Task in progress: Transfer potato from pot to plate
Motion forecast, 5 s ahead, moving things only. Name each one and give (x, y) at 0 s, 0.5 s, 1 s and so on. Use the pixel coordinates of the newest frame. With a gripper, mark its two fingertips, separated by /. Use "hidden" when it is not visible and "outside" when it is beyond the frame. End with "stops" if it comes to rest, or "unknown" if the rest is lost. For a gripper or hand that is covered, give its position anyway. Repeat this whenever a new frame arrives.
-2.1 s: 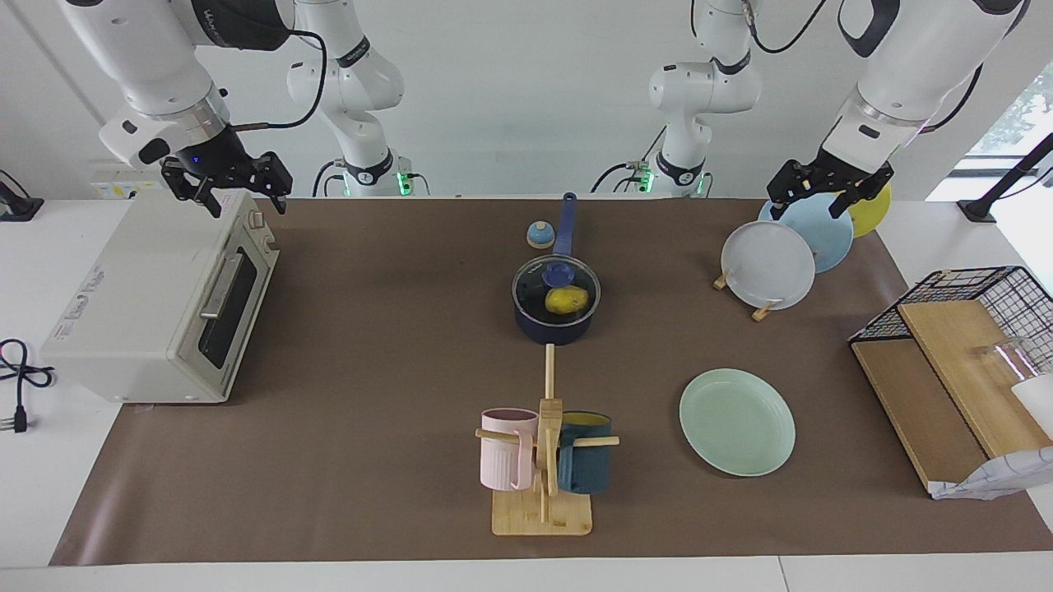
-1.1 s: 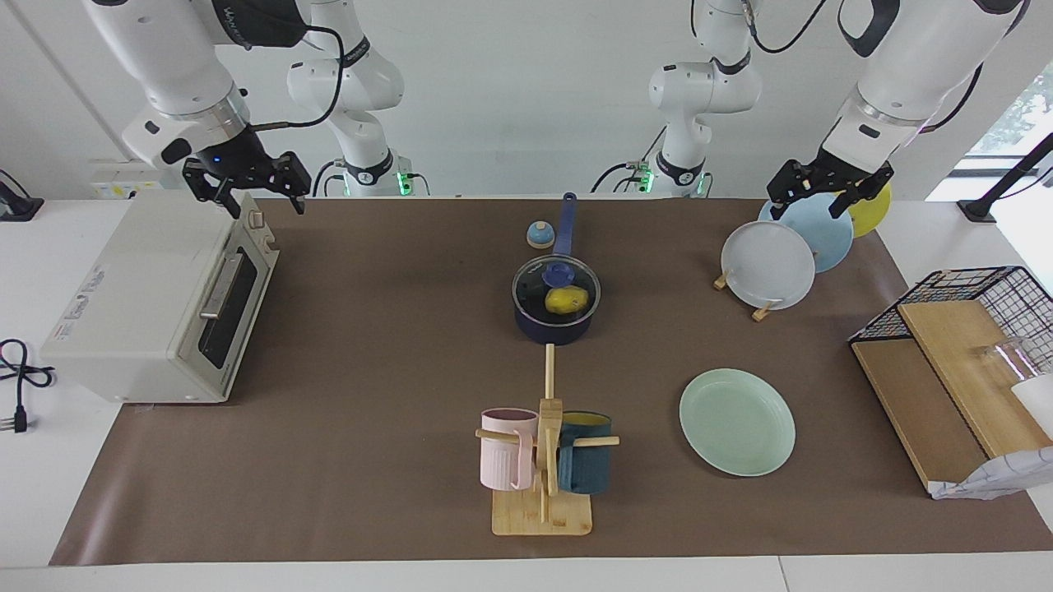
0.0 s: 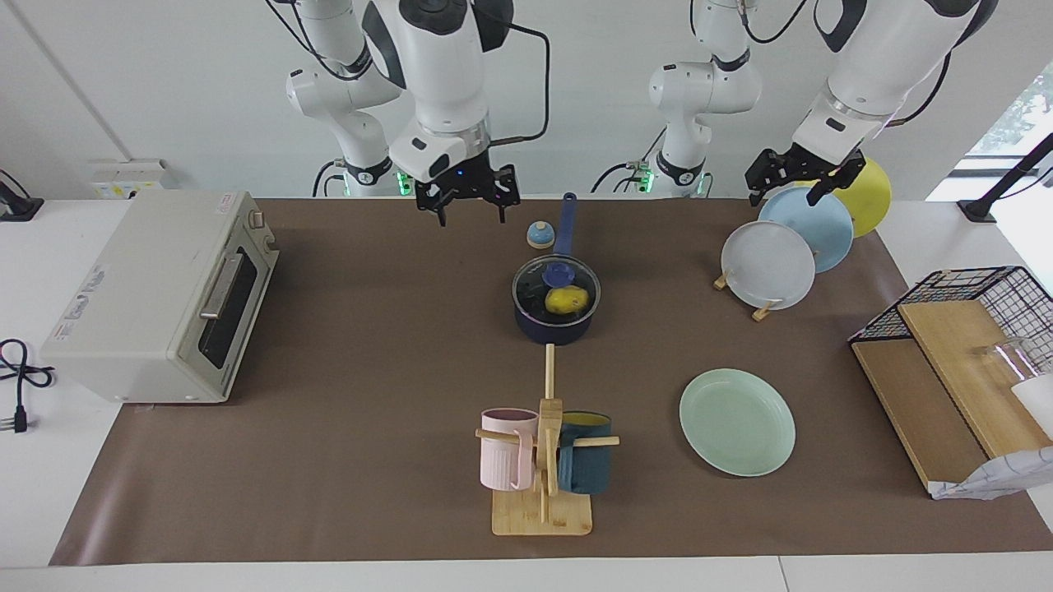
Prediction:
glass lid with blue knob: (556, 288) (556, 288) (556, 288) (556, 288) (556, 288) (556, 288) (555, 287) (527, 298) (434, 336) (338, 371) (331, 365)
robot's left gripper: (757, 202)/(810, 201) (761, 206)/(815, 205) (767, 209)/(822, 208) (767, 209)/(822, 208) (764, 209)/(819, 209) (764, 209)/(819, 208) (763, 209)/(818, 208) (765, 210)/(820, 209) (720, 209)/(773, 207) (630, 214)/(677, 205) (584, 242)/(624, 228)
robot's right gripper: (444, 223)/(498, 220) (515, 244)/(565, 241) (525, 256)/(572, 253) (533, 278)/(578, 273) (535, 279)/(578, 274) (542, 281)/(572, 278) (542, 281)/(572, 278) (527, 276)/(559, 271) (408, 330)/(444, 322) (316, 363)/(351, 355) (309, 359)/(343, 353)

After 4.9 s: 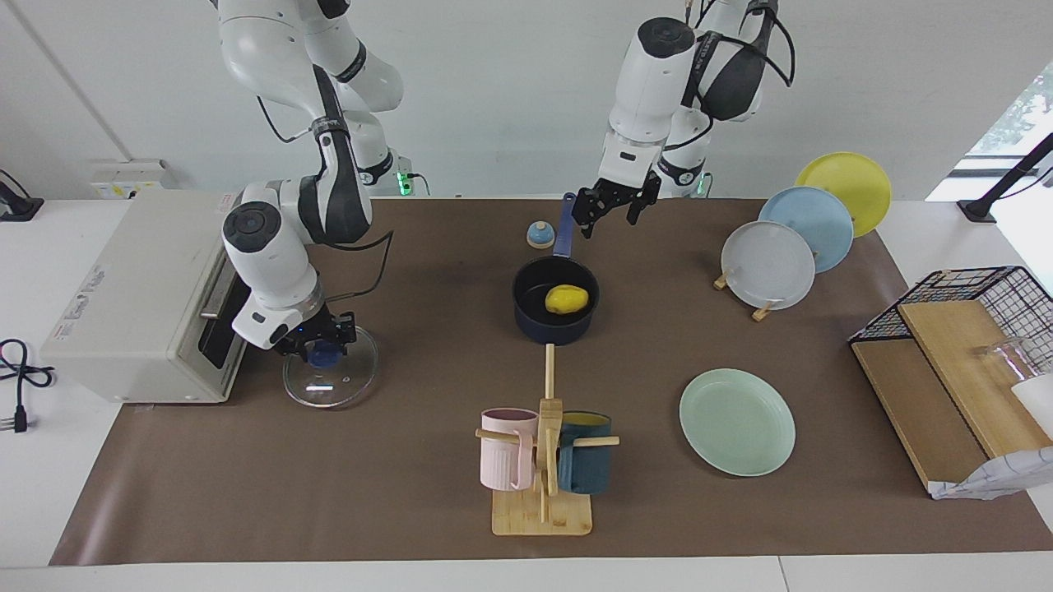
robot's left gripper: (589, 235)/(630, 223) (554, 283)/(588, 265) (533, 288)/(563, 266) (534, 289)/(561, 266) (543, 299)/(567, 273) (552, 306)/(575, 280) (550, 313)/(572, 286) (551, 313)/(571, 288) (553, 313)/(569, 294) (550, 312)/(565, 293) (565, 295)/(583, 276)
robot's right gripper: (309, 358)/(343, 352) (312, 358)/(347, 351) (290, 351)/(340, 343) (264, 313)/(319, 306) (229, 251)/(289, 247) (224, 237)/(285, 234) (215, 218)/(276, 216) stops

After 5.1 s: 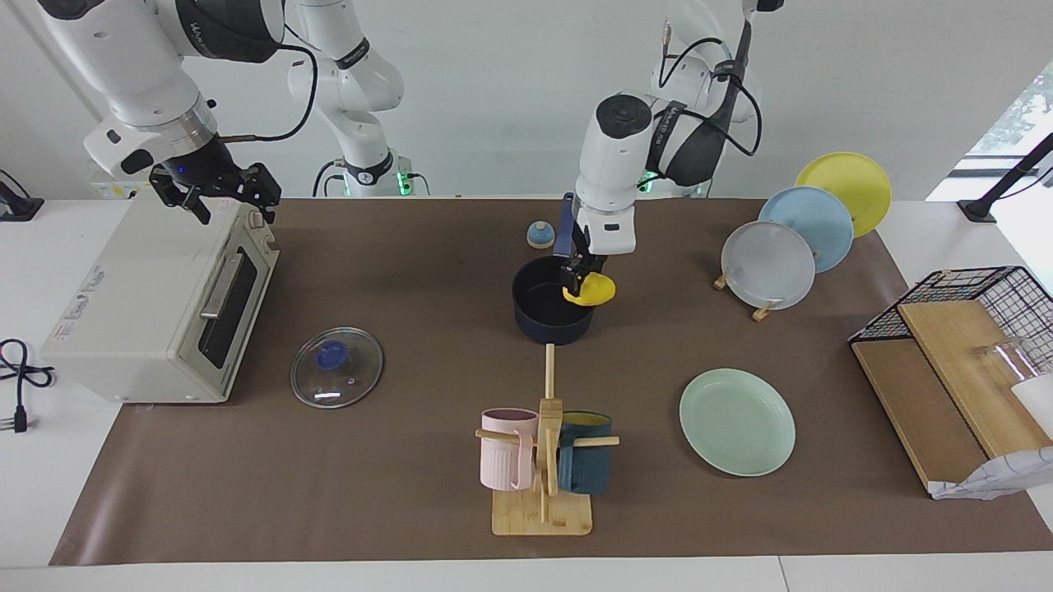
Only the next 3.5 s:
yellow potato: (589, 289) (661, 316) (722, 374) (741, 409) (747, 434) (739, 439) stops
robot's left gripper: (575, 295)/(593, 275) (646, 319)/(670, 301) (711, 371)/(740, 360) (733, 421)/(764, 413) (731, 428)/(763, 422) (733, 419)/(779, 410) (786, 342)/(839, 332) (794, 235)/(848, 227)

